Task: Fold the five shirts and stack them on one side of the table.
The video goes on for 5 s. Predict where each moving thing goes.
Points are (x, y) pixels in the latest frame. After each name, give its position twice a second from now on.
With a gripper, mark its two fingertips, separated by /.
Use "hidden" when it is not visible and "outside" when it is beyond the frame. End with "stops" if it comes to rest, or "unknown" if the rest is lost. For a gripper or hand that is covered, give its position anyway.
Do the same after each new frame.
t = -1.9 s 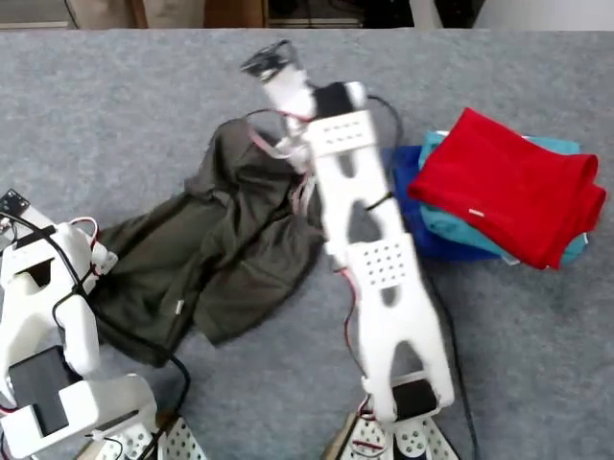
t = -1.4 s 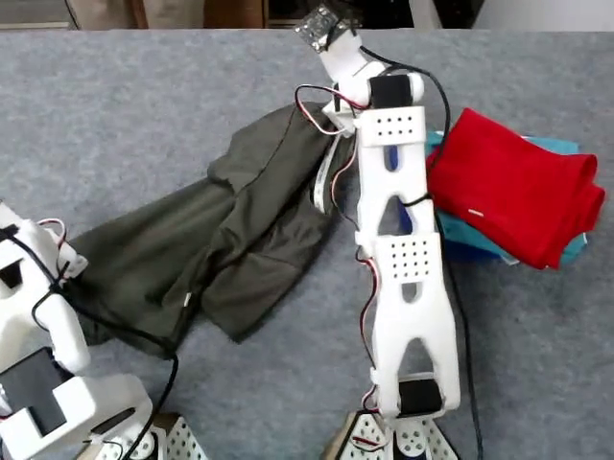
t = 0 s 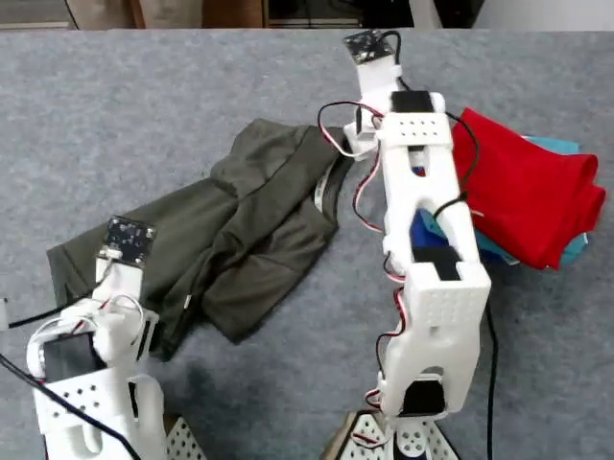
olive green T-shirt: (203, 238) (203, 238) (203, 238) (203, 238) (203, 236) (202, 235) (201, 234) (189, 238) (180, 239) (173, 237) (177, 245)
left gripper: (139, 292)/(165, 309) (155, 297)/(175, 310) (172, 302)/(184, 311) (188, 307)/(194, 312) (157, 273)/(163, 277) (125, 239)/(132, 242) (94, 205)/(102, 207) (57, 216)/(63, 219) (33, 213)/(38, 216) (17, 199)/(22, 202) (38, 204)/(43, 207)
right gripper: (345, 142)/(351, 140) (345, 142)/(351, 140) (345, 141)/(351, 139) (345, 141)/(351, 139) (327, 146)/(332, 144) (308, 152)/(313, 150) (289, 157)/(295, 155) (270, 180)/(276, 178) (259, 193)/(265, 190) (252, 199)/(258, 196) (254, 226)/(260, 223)

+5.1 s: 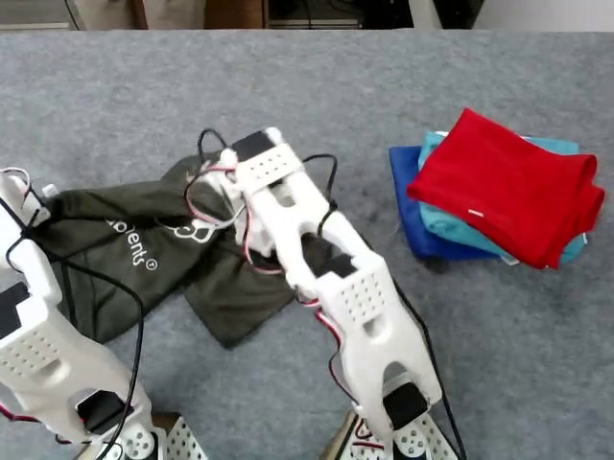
olive green T-shirt: (178, 247) (190, 265) (190, 265) (190, 265) (190, 265) (190, 265) (190, 265) (190, 265) (191, 264) (190, 263) (193, 252)
left gripper: (41, 205)/(46, 208) (60, 218)/(65, 221) (60, 219)/(65, 222) (60, 220)/(65, 223) (60, 220)/(65, 223) (60, 220)/(65, 223) (60, 220)/(65, 223) (60, 220)/(65, 223) (60, 220)/(65, 223) (60, 220)/(65, 223) (54, 212)/(58, 215)
right gripper: (254, 232)/(261, 229) (262, 255)/(282, 244) (259, 234)/(280, 224) (256, 214)/(279, 203) (252, 194)/(277, 182) (250, 198)/(274, 186) (250, 200)/(270, 190) (254, 196)/(265, 190) (252, 187)/(258, 183) (244, 182)/(250, 179) (235, 145)/(241, 142)

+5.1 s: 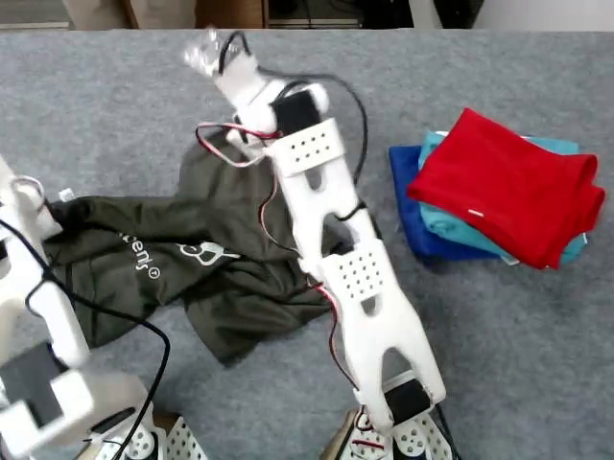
olive green T-shirt: (194, 249) (184, 193) (228, 197) (226, 220) (184, 211) (187, 211) (187, 215) (201, 240) (219, 261) (216, 265) (213, 269)
left gripper: (52, 210)/(57, 213) outside outside outside outside (0, 155)/(5, 157) (0, 153)/(4, 156) (35, 190)/(40, 192) (73, 247)/(80, 248) (73, 277)/(80, 277) (73, 305)/(80, 306)
right gripper: (233, 136)/(239, 133) (263, 31)/(272, 26) (403, 25)/(428, 10) (387, 15)/(417, 4) (248, 8)/(256, 3) (235, 17)/(243, 12) (234, 42)/(241, 38) (255, 92)/(262, 88) (274, 158)/(281, 154) (295, 211)/(301, 206) (314, 262)/(320, 257)

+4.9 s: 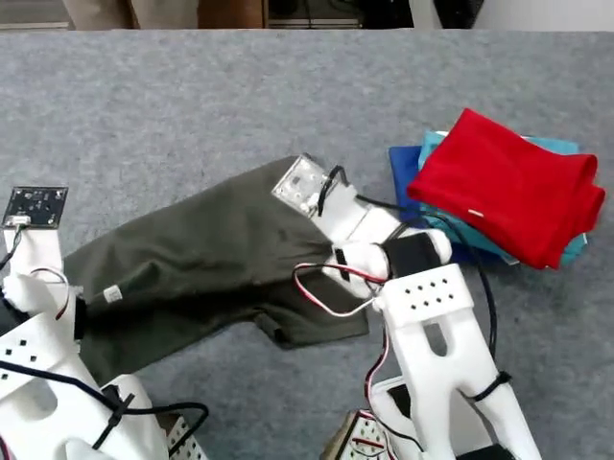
left gripper: (74, 302)/(81, 303) (67, 326)/(80, 329) (57, 346)/(85, 352) (38, 297)/(64, 298) (43, 282)/(68, 279) (47, 287)/(72, 282) (51, 286)/(74, 278) (51, 285)/(73, 277) (51, 284)/(73, 277) (49, 281)/(71, 273) (48, 280)/(72, 275)
right gripper: (313, 256)/(319, 251) (317, 283)/(328, 274) (312, 289)/(335, 270) (276, 260)/(298, 242) (254, 262)/(272, 247) (273, 282)/(286, 271) (291, 298)/(301, 291) (277, 251)/(285, 246) (270, 199)/(277, 194) (270, 182)/(280, 177) (262, 163)/(286, 149)

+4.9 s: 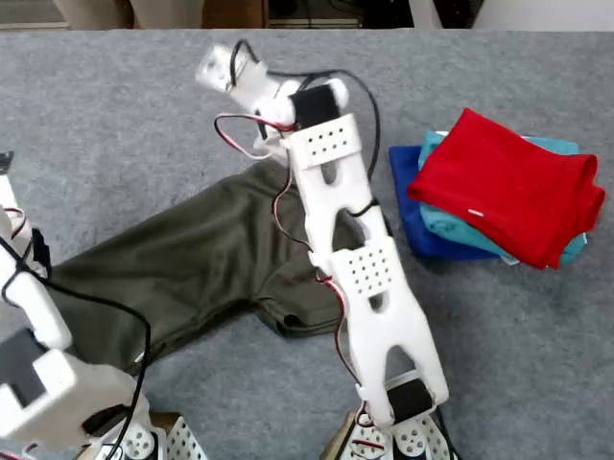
olive green T-shirt: (211, 261) (211, 261) (211, 261) (211, 261) (211, 261) (210, 260) (209, 260) (207, 257) (201, 254) stops
left gripper: (40, 271)/(64, 265) (69, 303)/(94, 300) (63, 299)/(88, 294) stops
right gripper: (259, 159)/(282, 147) (271, 172)/(296, 157) (302, 276)/(313, 251) (314, 311)/(321, 287) (321, 338)/(325, 317) (318, 330)/(321, 316) (316, 323)/(318, 314) (304, 294)/(305, 288) (282, 249)/(284, 241) (267, 234)/(269, 221) (270, 241)/(270, 222)

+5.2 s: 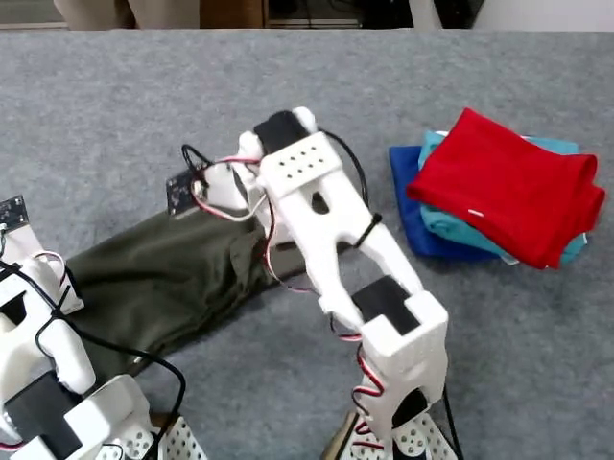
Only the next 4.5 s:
olive green T-shirt: (200, 254) (198, 255) (196, 255) (192, 257) (190, 258) (190, 258) (172, 265) (149, 272) (154, 267) (184, 257)
left gripper: (63, 302)/(86, 292) (63, 302)/(86, 292) (62, 302)/(85, 292) (24, 316)/(47, 303) (29, 334)/(52, 321) (50, 337)/(64, 331) outside outside outside (151, 226)/(157, 227)
right gripper: (275, 250)/(274, 228) (244, 259)/(247, 241) (229, 239)/(235, 218) (243, 228)/(251, 207) (263, 236)/(271, 217) (263, 236)/(271, 217) (252, 224)/(262, 204) (245, 189)/(262, 172) (275, 142)/(298, 131) (346, 113)/(370, 105)

